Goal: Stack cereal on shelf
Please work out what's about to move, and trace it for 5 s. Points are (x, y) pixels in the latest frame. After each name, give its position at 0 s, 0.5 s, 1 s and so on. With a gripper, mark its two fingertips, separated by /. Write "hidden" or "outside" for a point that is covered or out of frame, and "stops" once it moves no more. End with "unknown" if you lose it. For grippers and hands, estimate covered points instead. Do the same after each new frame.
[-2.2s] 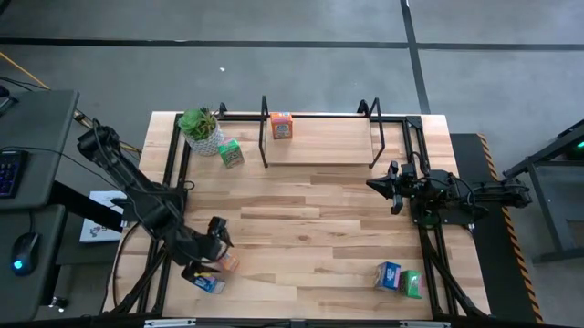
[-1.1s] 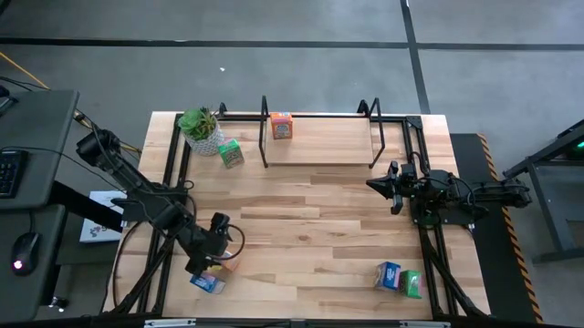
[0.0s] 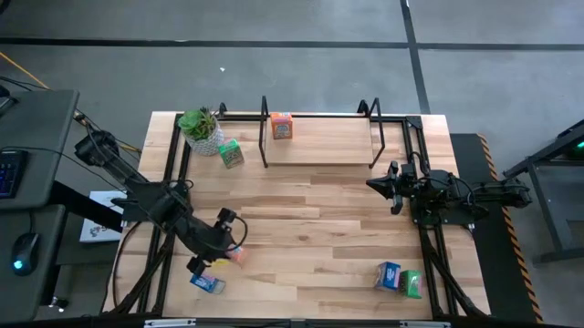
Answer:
orange cereal box: (231, 254) (287, 177) (286, 161) (285, 145) (284, 140) stops
robot's left gripper: (238, 246)/(232, 256) (282, 167)/(281, 179) (291, 129)/(292, 138) (284, 127)/(285, 135) (283, 130)/(284, 138) (284, 133)/(285, 141) (283, 132)/(285, 141) (282, 130)/(284, 143) (279, 119)/(282, 134) (274, 132)/(275, 145) (257, 172)/(254, 184)

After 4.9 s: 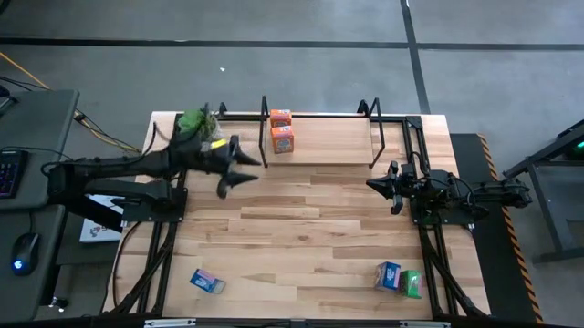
blue cereal box: (387, 276) (387, 276) (387, 276) (387, 276) hidden hidden hidden hidden hidden (313, 197) hidden
robot's left gripper: (261, 165)/(259, 177) (249, 173)/(245, 187) (249, 173)/(245, 187) (250, 171)/(247, 185) (248, 168)/(246, 182) stops
robot's right gripper: (366, 183)/(366, 183) (367, 178)/(367, 178) (378, 199)/(378, 199) (334, 181)/(335, 177) (375, 227)/(390, 221) (387, 269)/(406, 269) (381, 278)/(400, 278) (381, 276)/(399, 276) (374, 271)/(381, 270) (322, 197)/(327, 192) (327, 139)/(330, 133)

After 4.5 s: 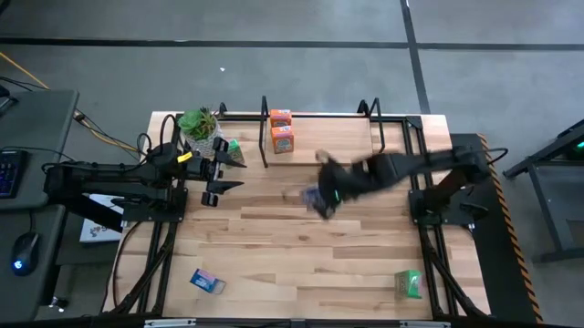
blue cereal box: (313, 197) hidden hidden hidden (304, 128) (305, 130) (305, 130) (305, 130) (305, 130) hidden hidden
robot's right gripper: (322, 197)/(327, 192) (327, 139)/(330, 133) (314, 128)/(316, 121) (308, 130)/(308, 123) (307, 131)/(306, 124) (304, 131)/(304, 120) (306, 128)/(306, 116) (306, 130)/(306, 118) (309, 127)/(310, 115) (304, 146)/(304, 145) (301, 153)/(301, 153)

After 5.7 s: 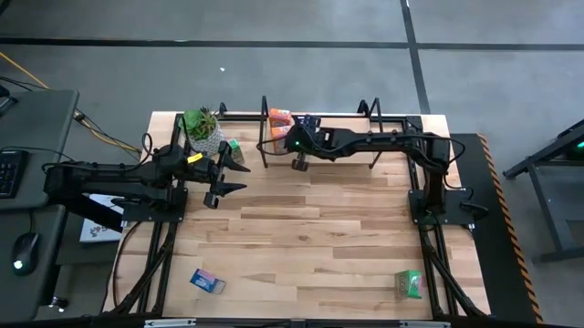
robot's left gripper: (251, 172)/(247, 185) (251, 171)/(247, 185) (251, 171)/(247, 185) (251, 172)/(248, 185) (251, 171)/(247, 185) (251, 172)/(248, 186) (254, 193)/(242, 213) (233, 249)/(218, 270) (220, 270)/(207, 292) (215, 271)/(203, 293) (217, 267)/(205, 287)
robot's right gripper: (295, 140)/(295, 140) (290, 142)/(290, 142) (289, 137)/(289, 137) (301, 147)/(301, 147) (334, 186)/(334, 186) (345, 179)/(345, 179) stops

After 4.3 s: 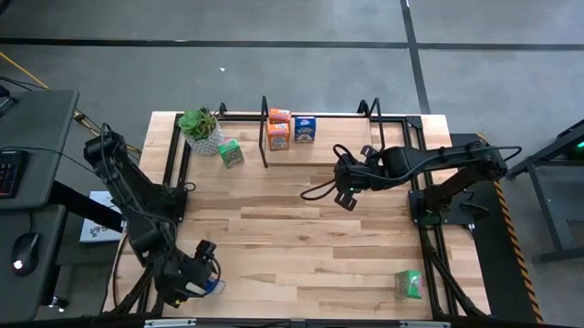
blue cereal box: (208, 282) (208, 282) (209, 282) (224, 271) (280, 189) (298, 158) (304, 146) stops
robot's left gripper: (216, 274)/(203, 296) (216, 267)/(205, 288) (216, 270)/(206, 285) (235, 262)/(229, 271) (284, 182)/(281, 192) (302, 150)/(300, 160) (305, 138)/(304, 147) (306, 137)/(305, 145) (305, 134)/(304, 144) (306, 134)/(305, 146) (305, 128)/(304, 141)

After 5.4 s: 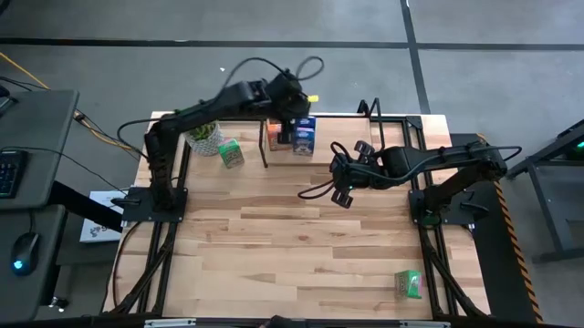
robot's left gripper: (301, 109)/(301, 124) (274, 130)/(274, 144) (246, 143)/(249, 156) (231, 141)/(236, 153) (228, 140)/(233, 151) (229, 138)/(234, 149) (228, 137)/(232, 148) (225, 131)/(231, 149) (226, 136)/(233, 154) (227, 143)/(234, 159) (228, 145)/(233, 157)

